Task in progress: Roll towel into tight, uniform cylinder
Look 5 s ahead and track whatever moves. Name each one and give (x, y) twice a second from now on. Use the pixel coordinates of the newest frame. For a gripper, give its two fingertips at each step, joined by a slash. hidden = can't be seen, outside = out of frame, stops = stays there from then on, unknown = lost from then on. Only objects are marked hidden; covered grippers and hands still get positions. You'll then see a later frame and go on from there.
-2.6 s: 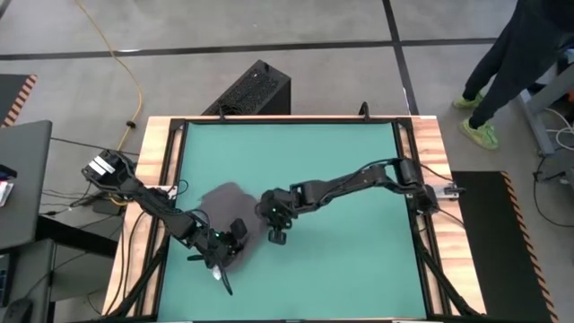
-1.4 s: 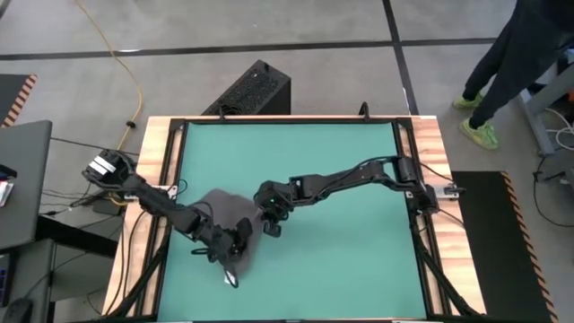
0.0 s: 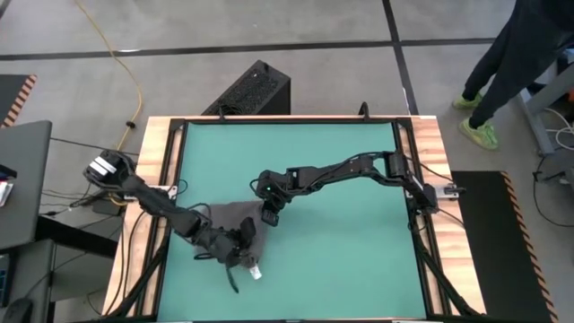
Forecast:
gray towel: (231, 233) (231, 231) (231, 228) (231, 228) (231, 229) (230, 232) (230, 235) (230, 235) (234, 226) (242, 215) (254, 199)
robot's left gripper: (258, 246)/(258, 246) (250, 247)/(250, 247) (255, 240)/(255, 240) (252, 242)/(252, 242) (246, 248)/(246, 248) (238, 255)/(238, 255) (235, 258)/(235, 258) (236, 258)/(236, 258) (242, 245)/(242, 245) (230, 234)/(230, 234) (231, 226)/(231, 226)
robot's right gripper: (263, 207)/(263, 206) (263, 208)/(264, 206) (264, 209)/(264, 207) (265, 209)/(265, 208) (265, 212)/(266, 206) (251, 197)/(250, 192) (239, 204)/(239, 203) (239, 216)/(238, 216) (253, 209)/(253, 209) (265, 204)/(265, 203) (281, 180)/(281, 180)

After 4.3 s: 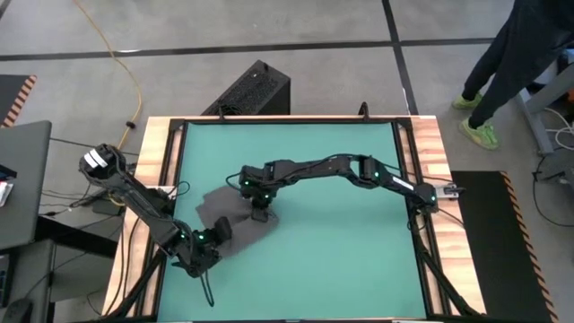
gray towel: (237, 222) (249, 206) (254, 199) (254, 199) (254, 199) (254, 199) (254, 199) (254, 199) (256, 198) (263, 203) (267, 212)
robot's left gripper: (234, 238)/(234, 238) (230, 229)/(230, 229) (234, 222)/(234, 222) (234, 221)/(234, 221) (234, 222)/(234, 222) (235, 220)/(235, 220) (249, 212)/(249, 212) (253, 207)/(253, 207) (254, 211)/(254, 211) (255, 215)/(255, 215) (258, 229)/(258, 229)
robot's right gripper: (261, 206)/(261, 206) (279, 188)/(279, 188) (280, 178)/(280, 175) (274, 203)/(274, 203) (269, 208)/(269, 208) (273, 209)/(273, 209) (273, 209)/(273, 209) (273, 210)/(273, 210) (269, 204)/(269, 203) (268, 180)/(268, 180) (278, 195)/(278, 195)

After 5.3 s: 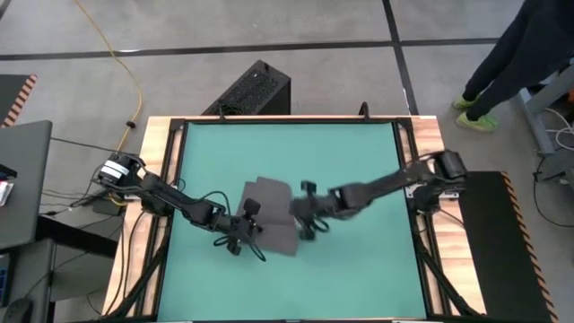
gray towel: (267, 216) (267, 216) (267, 216) (265, 215) (264, 216) (262, 218) (258, 222) (254, 226) stops
robot's left gripper: (257, 231)/(257, 231) (258, 231)/(258, 231) (258, 231)/(258, 231) (258, 231)/(258, 231) (258, 232)/(258, 232) (257, 238)/(257, 238) (256, 242)/(256, 242) (256, 246)/(256, 246) (257, 244)/(257, 244) (263, 241)/(263, 241) (256, 238)/(256, 238)
robot's right gripper: (288, 212)/(288, 210) (296, 257)/(292, 246) (294, 258)/(288, 247) (295, 249)/(288, 238) (292, 240)/(292, 239) (292, 231)/(292, 230) (295, 221)/(295, 221) (298, 216)/(298, 215) stops

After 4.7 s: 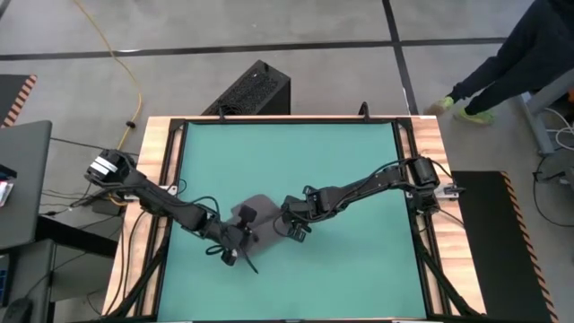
gray towel: (255, 227) (257, 226) (257, 226) (257, 226) (256, 225) (256, 224) (257, 222) (258, 216) stops
robot's left gripper: (260, 240)/(260, 240) (253, 237)/(253, 237) (249, 238)/(249, 238) (241, 239)/(241, 239) (240, 238)/(240, 238) (240, 237)/(240, 237) (240, 234)/(240, 234) (237, 225)/(237, 225) (238, 220)/(238, 220) stops
robot's right gripper: (294, 215)/(294, 215) (292, 213)/(293, 210) (295, 214)/(295, 207) (297, 237)/(290, 230) (296, 224)/(287, 219) (296, 212)/(288, 205) (268, 198)/(268, 197) (265, 197)/(265, 197) (268, 199)/(268, 199) (282, 210)/(282, 210) (289, 216)/(289, 215)

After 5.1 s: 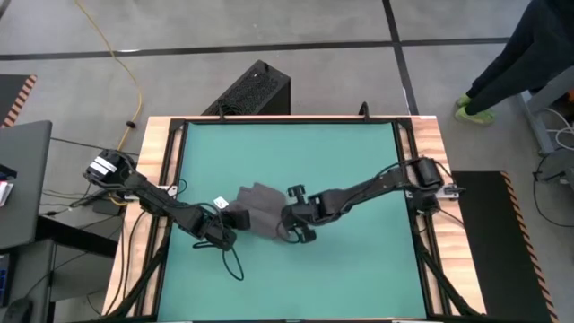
gray towel: (259, 212) (259, 212) (259, 212) (257, 211) (257, 210) (257, 210) (257, 224) (251, 231) (244, 234) stops
robot's left gripper: (239, 216)/(239, 216) (239, 217)/(239, 217) (239, 217)/(239, 217) (239, 218)/(239, 218) (240, 219)/(240, 219) (239, 221)/(239, 221) (239, 238)/(239, 238) (237, 250)/(237, 250) (237, 255)/(237, 255) (244, 256)/(244, 256) (249, 228)/(249, 228)
robot's right gripper: (290, 215)/(289, 213) (292, 241)/(286, 228) (287, 238)/(277, 228) (292, 237)/(283, 225) (289, 233)/(280, 222) (287, 225)/(285, 222) (285, 238)/(285, 236) (283, 228)/(283, 227) (271, 212)/(271, 211) (265, 200)/(265, 199) (268, 204)/(268, 203)

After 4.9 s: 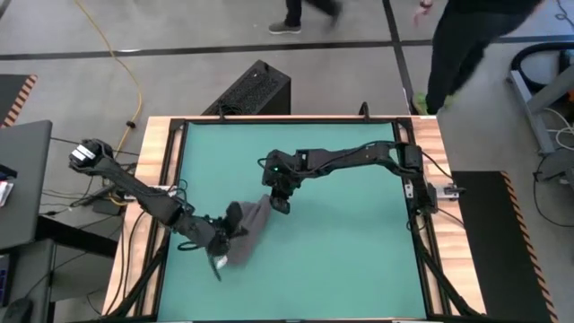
gray towel: (245, 231) (244, 230) (246, 226) (252, 227) (256, 228) (255, 229) (255, 231) (256, 236) (257, 240) (254, 246) (251, 252)
robot's left gripper: (249, 238)/(249, 238) (246, 226)/(246, 226) (245, 230)/(245, 230) (250, 239)/(250, 239) (250, 247)/(250, 247) stops
robot's right gripper: (268, 204)/(268, 203) (269, 205)/(269, 204) (269, 199)/(269, 198) (270, 194)/(270, 193) (268, 196)/(268, 195) (263, 197)/(263, 196) (261, 196)/(262, 190) (267, 199)/(266, 190) (273, 205)/(267, 196) (270, 217)/(261, 210) (271, 223)/(271, 222)

